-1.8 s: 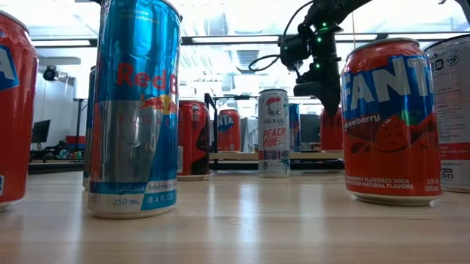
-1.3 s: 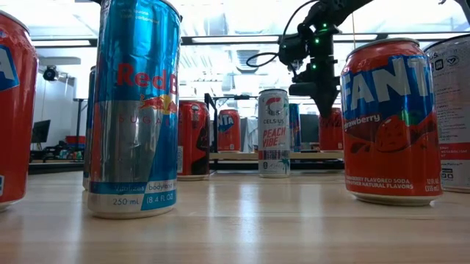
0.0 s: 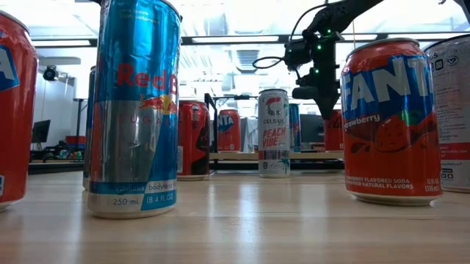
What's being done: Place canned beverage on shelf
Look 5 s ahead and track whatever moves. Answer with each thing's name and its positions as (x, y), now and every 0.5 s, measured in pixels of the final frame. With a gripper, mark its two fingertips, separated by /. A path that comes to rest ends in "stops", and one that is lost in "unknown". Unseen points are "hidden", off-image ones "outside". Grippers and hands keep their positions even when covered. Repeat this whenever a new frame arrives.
robot's left gripper: (181, 20)/(181, 20) (180, 20)/(180, 20) (180, 20)/(180, 20) (180, 20)/(180, 20) (180, 20)/(180, 20) (180, 20)/(180, 20) (175, 38)/(175, 38) (183, 25)/(183, 25) (182, 26)/(182, 26) (184, 45)/(184, 45) (184, 50)/(183, 46)
robot's right gripper: (326, 119)/(326, 119) (322, 114)/(322, 114) (329, 119)/(329, 119) (329, 118)/(329, 118) (303, 93)/(303, 93) (284, 65)/(284, 65) (293, 51)/(293, 51) (297, 37)/(297, 37) (292, 21)/(292, 21) stops

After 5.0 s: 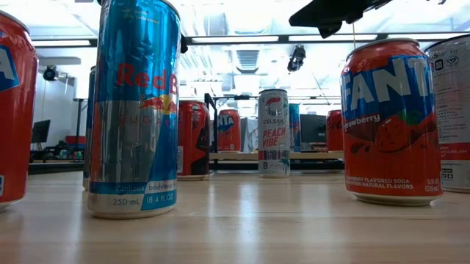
blue and silver Red Bull can: (112, 128) (112, 128) (112, 128) hidden hidden (64, 166) (68, 168) (84, 167) (105, 166) (126, 165) (151, 164)
blue and silver Red Bull can: (136, 104) (136, 104) (136, 104) (136, 104) (143, 104) (154, 103) stops
robot's left gripper: (184, 50)/(183, 46) (171, 56)/(164, 34) (142, 51)/(126, 21) (135, 68)/(116, 45) (128, 90)/(109, 80) (123, 86)/(102, 72) (106, 92)/(70, 73) (93, 108)/(47, 97) (91, 121)/(45, 116) (106, 129)/(64, 129) (126, 138)/(90, 141)

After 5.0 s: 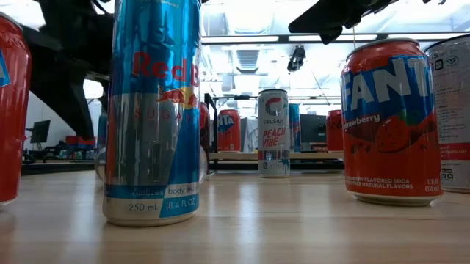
blue and silver Red Bull can: (151, 164) (168, 164) (169, 164) (168, 150) (166, 113) (166, 63) (168, 58) (166, 57) (165, 59) (180, 52) (204, 42)
robot's left gripper: (126, 138)/(90, 141) (137, 158)/(104, 164) (137, 174)/(106, 180) (132, 168)/(108, 171) (126, 117)/(101, 116) (140, 54)/(118, 44) (140, 52)/(122, 44) (138, 60)/(124, 58) (138, 60)/(124, 57) (146, 52)/(133, 48) (150, 47)/(135, 42)
robot's right gripper: (289, 28)/(289, 28) (289, 29)/(289, 29) (288, 30)/(288, 30) (288, 30)/(288, 30) (287, 27)/(287, 27) (274, 23)/(274, 23) (248, 29)/(248, 29) (213, 18)/(214, 21) (195, 31)/(203, 42) (188, 53)/(198, 62) (192, 54)/(198, 59)

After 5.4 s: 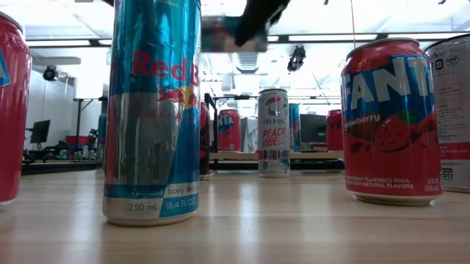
blue and silver Red Bull can: (222, 34) hidden hidden hidden hidden (234, 0) (213, 24) (220, 32) (224, 19) (227, 17) (229, 3)
robot's left gripper: (164, 34)/(151, 34) outside outside outside outside outside (212, 15)/(217, 8) (223, 21)/(229, 15) (232, 0)/outside (233, 3)/outside outside
robot's right gripper: (241, 42)/(243, 46) outside/(275, 1) outside outside outside outside outside outside outside/(230, 1) outside outside

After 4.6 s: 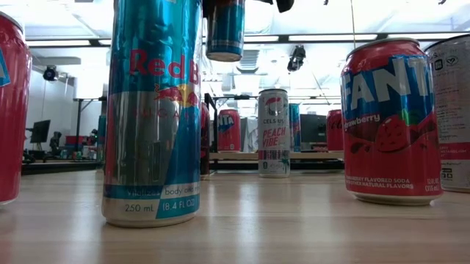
blue and silver Red Bull can: (227, 17) (230, 0) (228, 0) (229, 5) (230, 10) (249, 35) (280, 73) (311, 111) (306, 117) (302, 121) (300, 123)
robot's left gripper: (233, 3)/outside outside outside outside outside outside outside outside outside stops
robot's right gripper: outside outside outside outside outside (231, 5)/(241, 13) (273, 48)/(283, 52) (298, 94)/(310, 99) (295, 98)/(308, 102) (290, 112)/(303, 115) (285, 110)/(302, 114)

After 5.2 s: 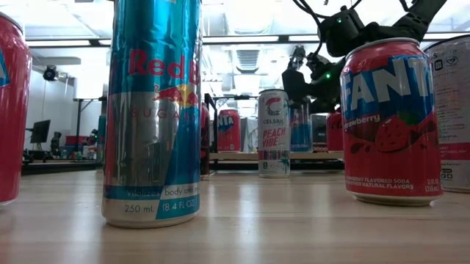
robot's right gripper: (283, 108)/(302, 113) (286, 88)/(304, 95) (286, 54)/(300, 65) (306, 75)/(314, 79) (308, 104)/(308, 104) (309, 105)/(309, 105) (304, 108)/(304, 108) (304, 117)/(304, 117) (297, 114)/(297, 114) (294, 110)/(295, 110) (285, 76)/(285, 76)

